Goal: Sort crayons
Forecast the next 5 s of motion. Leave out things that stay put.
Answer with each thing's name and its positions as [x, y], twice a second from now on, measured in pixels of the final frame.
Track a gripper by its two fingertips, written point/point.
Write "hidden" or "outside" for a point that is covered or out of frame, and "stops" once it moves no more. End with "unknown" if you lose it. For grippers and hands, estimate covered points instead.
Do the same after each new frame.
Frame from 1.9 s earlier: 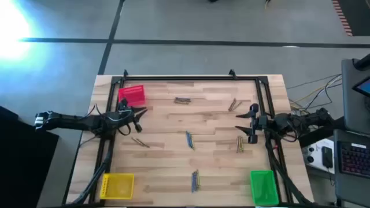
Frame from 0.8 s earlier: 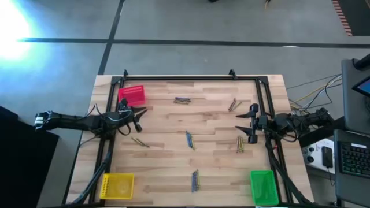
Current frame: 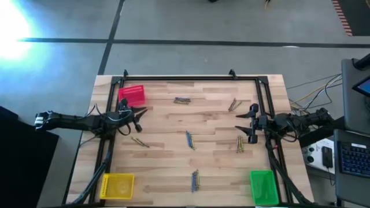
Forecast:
robot's left gripper: [146, 108]/[147, 109] [146, 108]/[147, 109] [146, 108]/[147, 109] [146, 108]/[147, 109] [147, 106]/[147, 107] [145, 102]/[146, 103] [147, 103]/[147, 105] [150, 104]/[152, 107] [154, 112]/[156, 115] [150, 107]/[153, 110] [148, 102]/[151, 104]
robot's right gripper: [234, 127]/[234, 118] [234, 127]/[234, 118] [234, 127]/[234, 118] [234, 126]/[235, 117] [234, 124]/[235, 116] [232, 120]/[234, 113] [234, 110]/[238, 105] [232, 113]/[236, 108] [234, 106]/[239, 101] [234, 98]/[239, 95] [231, 96]/[237, 92]

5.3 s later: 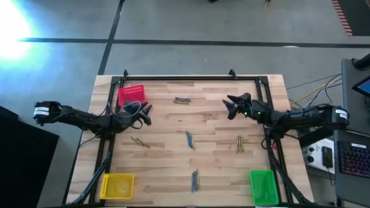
brown crayon: hidden [232, 105] [232, 105] [232, 105] [232, 104] [229, 102] [226, 100] stops
robot's left gripper: [149, 103]/[152, 105] [159, 111]/[161, 113] [160, 113]/[162, 116] [160, 107]/[163, 111] [163, 109]/[165, 113] stops
robot's right gripper: [222, 100]/[226, 96] [209, 115]/[213, 109] [223, 111]/[226, 104] [236, 104]/[241, 99] [238, 102]/[245, 100] [239, 103]/[245, 102] [236, 108]/[241, 104] [236, 130]/[239, 125] [238, 135]/[240, 131] [237, 132]/[237, 132] [225, 128]/[225, 128]

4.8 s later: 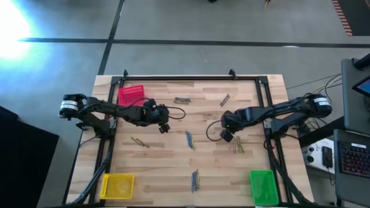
yellow-green crayon: hidden [224, 139] [233, 161] [245, 172] hidden [258, 192] stops
robot's left gripper: [164, 111]/[166, 115] [166, 110]/[169, 114] [168, 109]/[171, 113] [179, 112]/[182, 116] [185, 112]/[188, 116] [186, 116]/[188, 119] [169, 128]/[172, 132] [166, 140]/[169, 144] [149, 147]/[152, 150] [143, 142]/[145, 146] [145, 142]/[146, 146]
robot's right gripper: [228, 128]/[229, 128] [224, 140]/[224, 140] [237, 165]/[237, 165] [260, 182]/[260, 181] [265, 179]/[266, 178] [246, 164]/[249, 157] [230, 136]/[234, 131] [203, 141]/[205, 136] stops

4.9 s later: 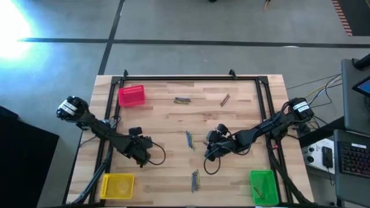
yellow crayon: hidden hidden [127, 160] [121, 164] [116, 168] [113, 170] stops
robot's left gripper: [145, 142]/[146, 146] [145, 145]/[145, 146] [149, 134]/[149, 134] [137, 102]/[137, 102] [129, 91]/[132, 93] [142, 106]/[146, 109] [146, 129]/[148, 133] [146, 123]/[149, 127] [150, 126]/[152, 130] [162, 136]/[163, 139] [149, 129]/[150, 132]
robot's right gripper: [204, 143]/[207, 137] [204, 143]/[206, 137] [204, 143]/[207, 137] [204, 143]/[206, 137] [204, 143]/[206, 137] [204, 141]/[206, 135] [203, 141]/[206, 136] [201, 141]/[204, 136] [198, 148]/[201, 143] [185, 131]/[186, 125] [184, 116]/[187, 112]

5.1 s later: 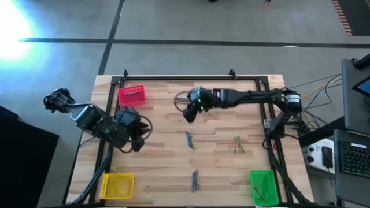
blue crayon: [188, 139] [188, 139] [188, 139] [188, 139] [188, 139] [188, 138] [187, 134] [179, 128] [172, 122] [166, 117] hidden
blue crayon: [190, 140] [190, 140] [190, 140] [190, 140] [190, 140] [193, 138] [202, 129] hidden hidden hidden hidden
olive crayon: [193, 143] [193, 143] [193, 143] [193, 143] [193, 143] [196, 139] [209, 126] hidden hidden hidden hidden
robot's left gripper: [148, 126]/[150, 129] [134, 125]/[136, 128] [137, 125]/[137, 128] [141, 125]/[142, 127] [142, 125]/[143, 127] [144, 127]/[145, 129] [148, 127]/[150, 129] [150, 114]/[154, 117] [160, 111]/[164, 116] [169, 114]/[170, 117] [158, 108]/[158, 108]
robot's right gripper: [185, 109]/[188, 105] [191, 110]/[195, 108] [212, 122]/[217, 120] [188, 132]/[192, 130] [184, 134]/[188, 131] [188, 132]/[189, 131] [180, 124]/[181, 123] [167, 107]/[167, 107] [162, 109]/[162, 109] [162, 110]/[162, 110] [168, 111]/[169, 109]

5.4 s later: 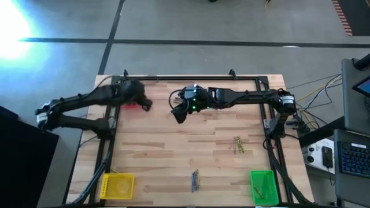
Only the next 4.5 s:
robot's left gripper: [144, 96]/[145, 96] [133, 91]/[137, 92] [136, 92]/[142, 94] [141, 96]/[145, 97] [146, 98]/[149, 99] [149, 103]/[152, 104] [153, 103]/[155, 105] [164, 108]/[166, 110] [164, 111]/[166, 113] [164, 115]/[165, 118]
robot's right gripper: [172, 111]/[175, 108] [177, 114]/[180, 111] [200, 101]/[204, 98] [207, 101]/[210, 99] [212, 107]/[214, 105] [214, 110]/[214, 110] [229, 139]/[229, 139] [252, 171]/[252, 171] [266, 184]/[267, 183] [251, 177]/[258, 176]

